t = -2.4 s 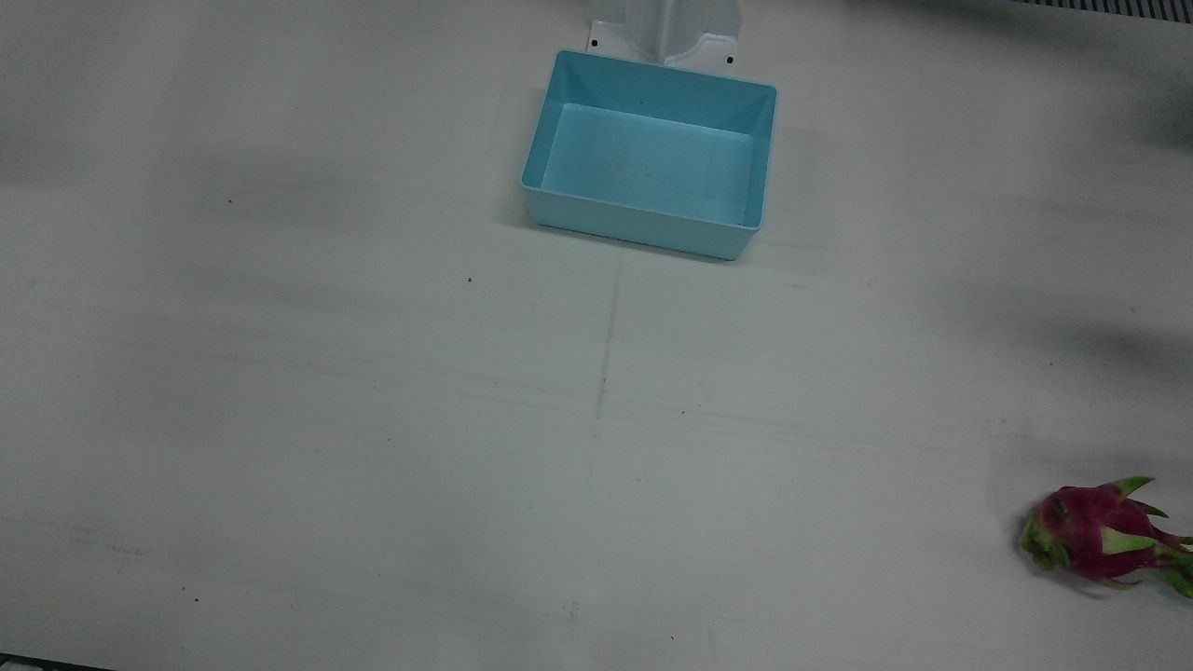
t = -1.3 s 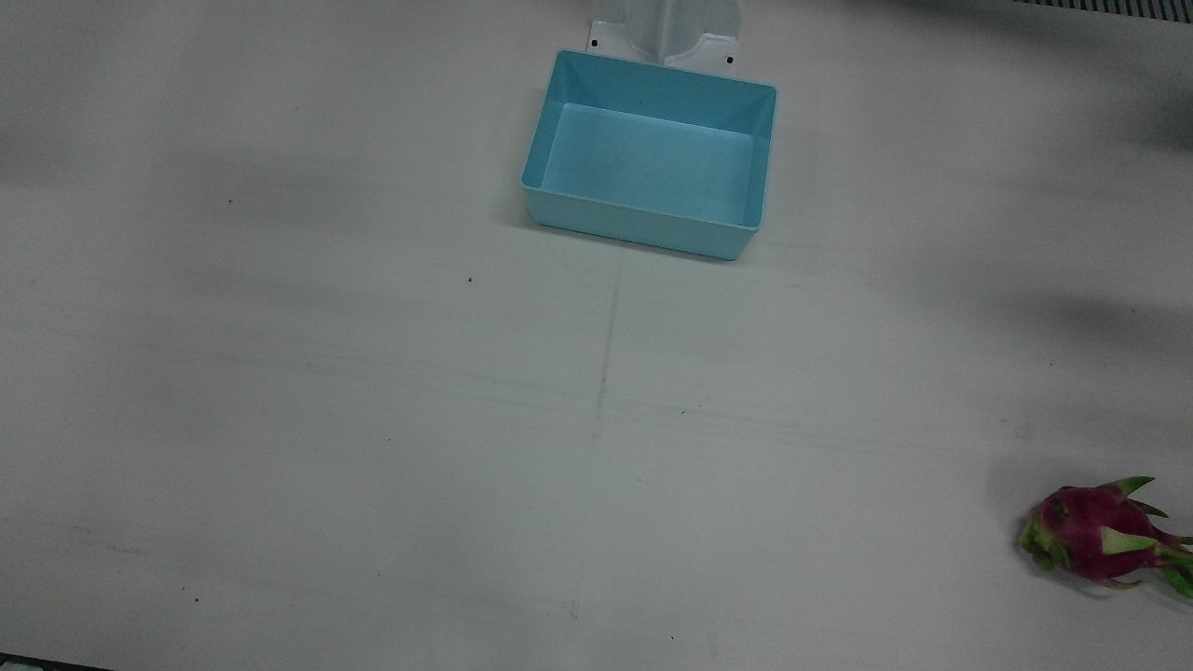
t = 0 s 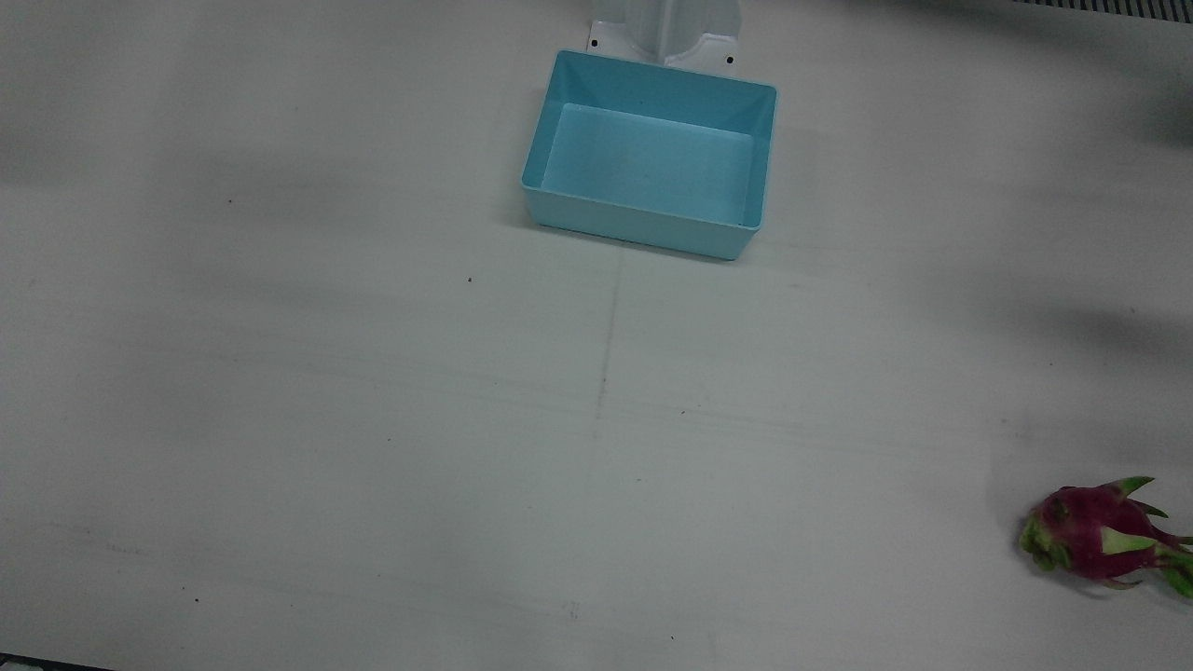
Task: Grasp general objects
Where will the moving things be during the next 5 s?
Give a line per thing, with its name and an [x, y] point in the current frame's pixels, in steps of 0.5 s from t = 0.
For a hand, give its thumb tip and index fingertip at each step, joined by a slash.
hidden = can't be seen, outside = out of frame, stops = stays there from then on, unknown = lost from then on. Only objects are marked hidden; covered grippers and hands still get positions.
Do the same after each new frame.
white five-fingered robot hand: outside outside outside [1086, 356]/[1180, 600] [1030, 377]/[1110, 592] [998, 400]/[1075, 597] [1006, 427]/[1098, 623] [1012, 442]/[1111, 636] [1018, 451]/[1119, 642] [1023, 460]/[1128, 649] [1025, 468]/[1114, 627]

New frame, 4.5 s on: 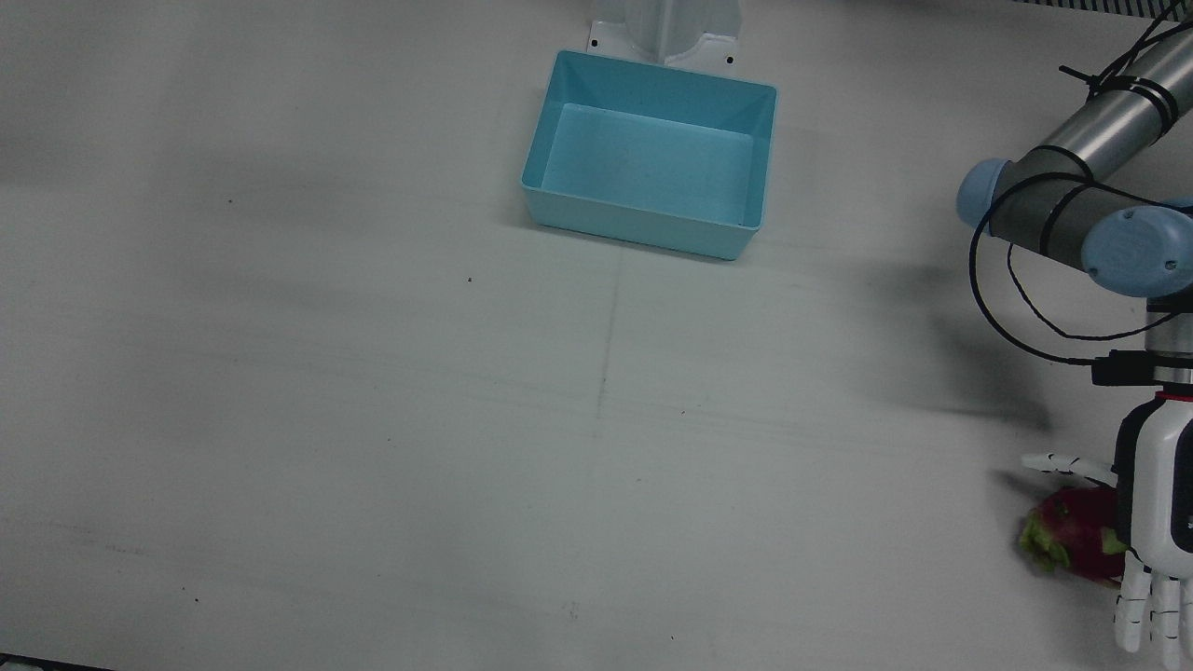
pink dragon fruit with green leaves: [1107, 535] [1107, 536] [1107, 536] [1110, 532] [1118, 517] [1126, 503] [1111, 466] [1058, 398] [894, 317] [744, 239] [663, 170]
white five-fingered robot hand: [1023, 460]/[1128, 649] [1025, 468]/[1114, 627] [1026, 476]/[1100, 606] [1029, 479]/[1094, 587] [1036, 472]/[1103, 574] [1043, 466]/[1113, 561] [1020, 432]/[1088, 533] [951, 355]/[1013, 480] [817, 249]/[825, 364] [696, 152]/[656, 250] [633, 93]/[574, 154]

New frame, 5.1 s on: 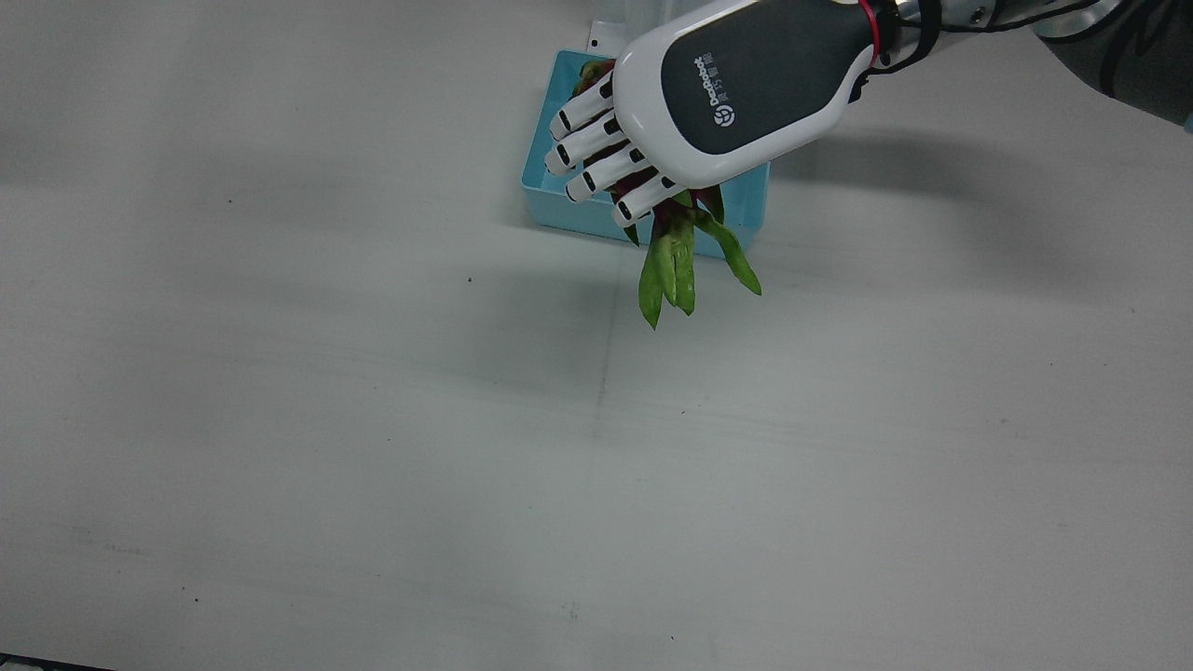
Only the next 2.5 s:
pink dragon fruit with green leaves: [645, 155] [625, 136] [604, 116] [591, 102] [660, 137] hidden
white five-fingered robot hand: [619, 80]/[555, 132] [600, 64]/[531, 108] [581, 48]/[507, 84] [564, 34]/[485, 62] [571, 43]/[491, 71] [629, 113]/[555, 165]

